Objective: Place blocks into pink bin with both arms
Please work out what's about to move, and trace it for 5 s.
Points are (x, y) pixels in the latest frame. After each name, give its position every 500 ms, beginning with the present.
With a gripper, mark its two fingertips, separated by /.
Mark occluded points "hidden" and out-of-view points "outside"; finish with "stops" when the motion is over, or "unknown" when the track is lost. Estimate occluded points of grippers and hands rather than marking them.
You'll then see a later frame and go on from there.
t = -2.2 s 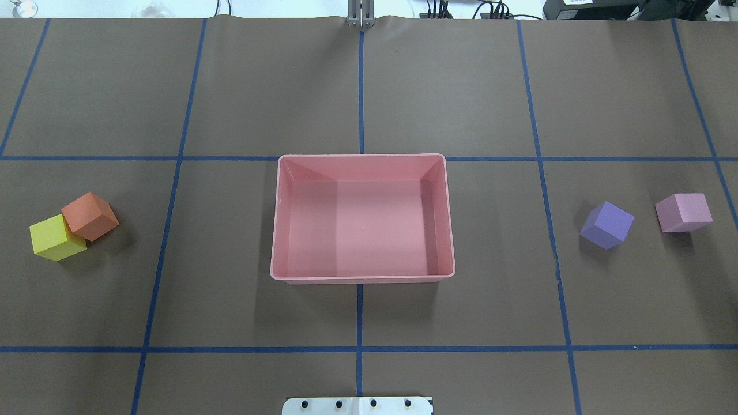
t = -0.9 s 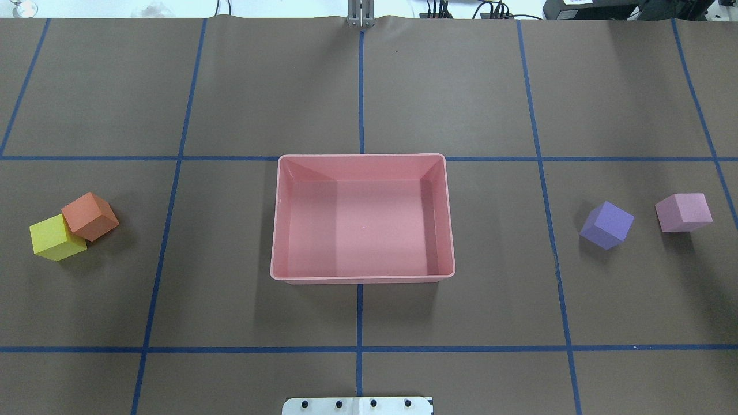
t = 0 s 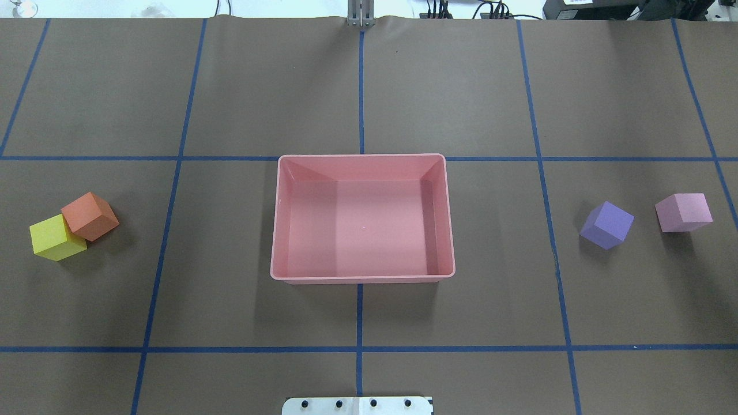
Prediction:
robot's left gripper: outside outside outside outside outside outside outside outside outside/(28, 202) (3, 190)/(19, 227) (26, 205)/(33, 245)

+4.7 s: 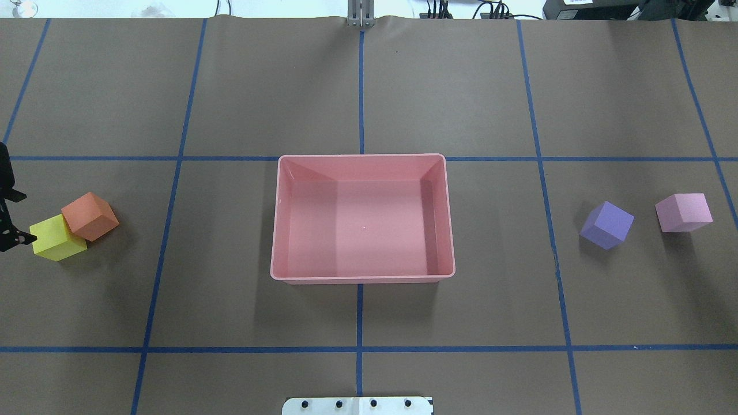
yellow block: (59, 237) (59, 237) (59, 237) (59, 237) (60, 234) (57, 219) (114, 195) (223, 198) (336, 215) (377, 240) (395, 252)
robot's left gripper: (16, 197)/(26, 236) (30, 210)/(36, 250) (35, 215)/(41, 253) (44, 221)/(49, 257) (53, 229)/(56, 252) (36, 214)/(40, 237) (63, 185)/(78, 202) (208, 201)/(233, 208) (341, 218)/(371, 220) (348, 225)/(394, 225) (295, 212)/(348, 218)
robot's right gripper: outside outside outside outside outside outside outside outside outside outside (692, 137)/outside

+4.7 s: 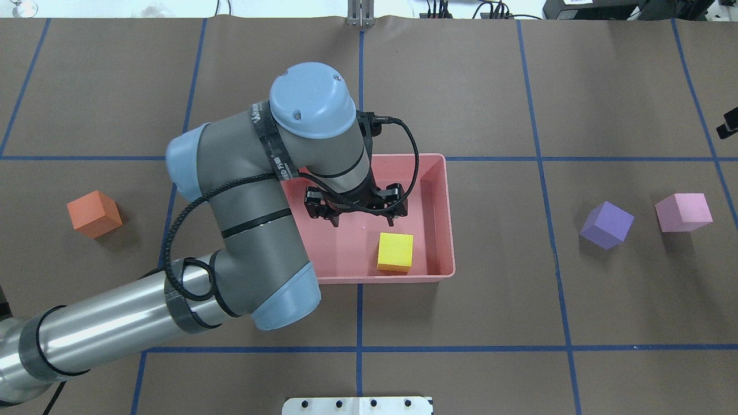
purple block: (607, 225) (607, 225) (607, 225) (607, 225) (607, 225) (607, 225) (607, 226) (591, 218) (531, 195) (453, 192) (374, 205)
robot's left gripper: (339, 220)/(388, 220) (223, 201)/(275, 215) (65, 149)/(109, 178) outside/(16, 158) outside/(8, 160) outside/(8, 161) outside/(8, 161) outside outside outside outside
robot's right gripper: (726, 135)/outside (665, 144)/(715, 143) (613, 164)/(660, 175) (604, 193)/(648, 209) (592, 211)/(635, 227) (595, 217)/(638, 233) (595, 219)/(630, 232) (577, 207)/(605, 219) (512, 175)/(541, 189) (428, 170)/(462, 182) (364, 187)/(399, 197)

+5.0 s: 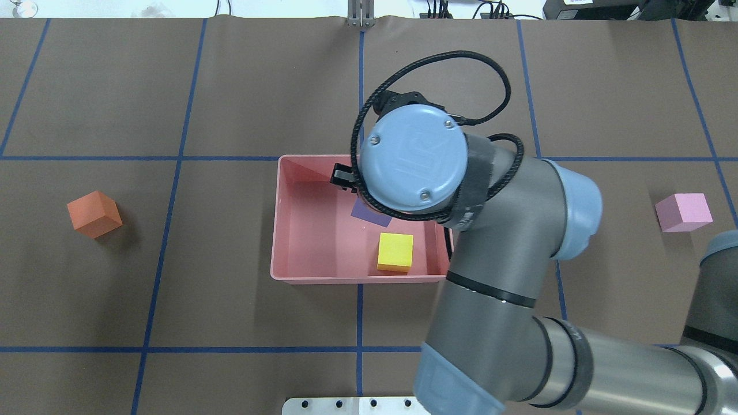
orange block: (95, 214) (95, 214) (95, 214) (95, 214) (95, 214) (95, 214) (104, 210) (121, 201) (138, 193) (242, 192) (290, 196)
purple block: (374, 205) (349, 227) (333, 240) stops
robot's left gripper: outside outside outside outside outside/(24, 160) (50, 214)/(91, 192) (68, 230)/(109, 208) (81, 230)/(116, 214) (119, 211)/(147, 200) (236, 200)/(267, 191) (302, 195)/(340, 184)
robot's right gripper: (364, 187)/(399, 197) (322, 200)/(370, 210) (331, 187)/(384, 197) (421, 131)/(477, 133) (532, 98)/(588, 91) (620, 95)/(672, 83) (648, 100)/(698, 86) (652, 105)/(703, 91) (669, 122)/(718, 108) (715, 151)/outside (737, 156)/outside

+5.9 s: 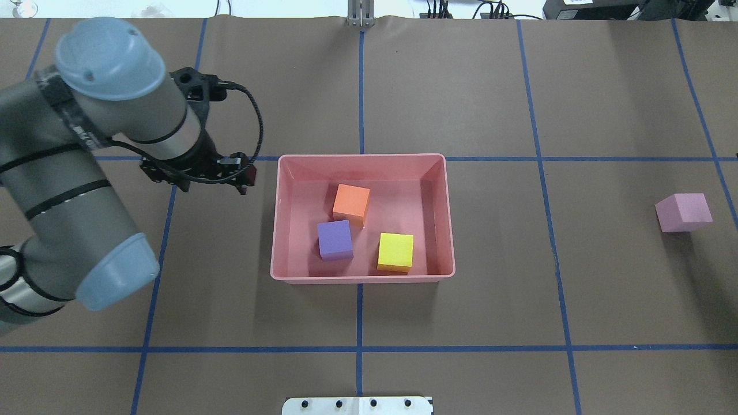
pink block: (684, 212) (684, 212) (684, 212) (684, 212) (675, 205) (614, 177) (533, 147) (437, 176) (411, 199) (401, 197) (401, 197)
robot's left gripper: (190, 184)/(243, 187) (92, 162)/(144, 177) (83, 162)/(135, 177) (84, 163)/(136, 177) (83, 163)/(136, 177) (75, 169)/(126, 185) (27, 165)/(74, 185) outside/(16, 173) outside/(14, 172) outside/(10, 171) outside
robot's right gripper: outside (698, 171)/outside (669, 191)/(708, 188) (674, 211)/(714, 206) (666, 211)/(695, 207) (616, 171)/(642, 171) (513, 139)/(544, 145) (413, 172)/(444, 179) (395, 187)/(434, 196) (404, 175)/(453, 185) (506, 126)/(556, 126)

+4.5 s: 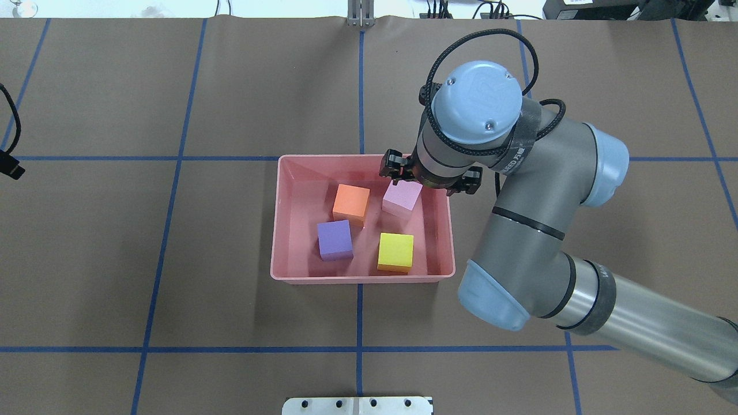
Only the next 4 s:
robot's left gripper: outside/(11, 172) outside outside outside stops
robot's right gripper: (400, 178)/(449, 188) (495, 128)/(544, 129) (641, 115)/(689, 107) outside outside outside outside stops

